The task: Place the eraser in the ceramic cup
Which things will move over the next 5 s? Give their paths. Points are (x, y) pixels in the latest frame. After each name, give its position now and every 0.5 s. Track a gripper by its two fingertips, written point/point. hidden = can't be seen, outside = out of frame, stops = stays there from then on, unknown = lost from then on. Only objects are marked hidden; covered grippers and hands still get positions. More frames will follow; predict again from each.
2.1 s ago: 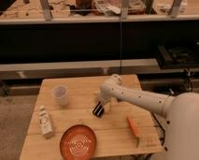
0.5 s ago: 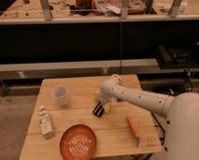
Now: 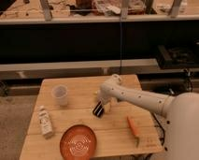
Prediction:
black striped eraser: (99, 109) (99, 109) (99, 109) (97, 106) (96, 106) (96, 106) (96, 106) (96, 106) (96, 106) (96, 105) (95, 103)
robot's right gripper: (104, 110)/(94, 94) (104, 110)/(94, 94) (102, 107)/(96, 98) (100, 103)/(99, 101) (99, 103)/(98, 101) (99, 103)/(98, 101) (99, 103)/(98, 101) (99, 103)/(98, 101) (101, 106)/(96, 99) stops

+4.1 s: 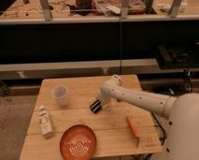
black striped eraser: (96, 106) (96, 105) (95, 103) (94, 102) (94, 101) (93, 99) (92, 98) (92, 97) (91, 95) (90, 94) (90, 93)
robot's right gripper: (101, 107)/(96, 98) (102, 107)/(95, 98) (102, 106)/(97, 98) (103, 106)/(96, 97) (102, 105)/(96, 96) (103, 103)/(96, 94) (100, 99)/(96, 94) (100, 98)/(94, 91) (97, 93)/(92, 88) (97, 93)/(90, 86) (98, 94)/(87, 83)

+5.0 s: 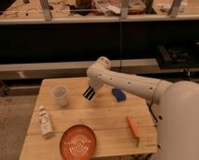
black striped eraser: (90, 93) (90, 93) (90, 94) (90, 95) (90, 96) (90, 96) (91, 97) (91, 98) (91, 98) stops
robot's right gripper: (98, 94)/(87, 83) (100, 95)/(83, 81) (98, 95)/(83, 83) (101, 97)/(83, 83) (103, 99)/(84, 86) (103, 99)/(84, 87) (102, 100)/(83, 88) (102, 100)/(83, 88) stops

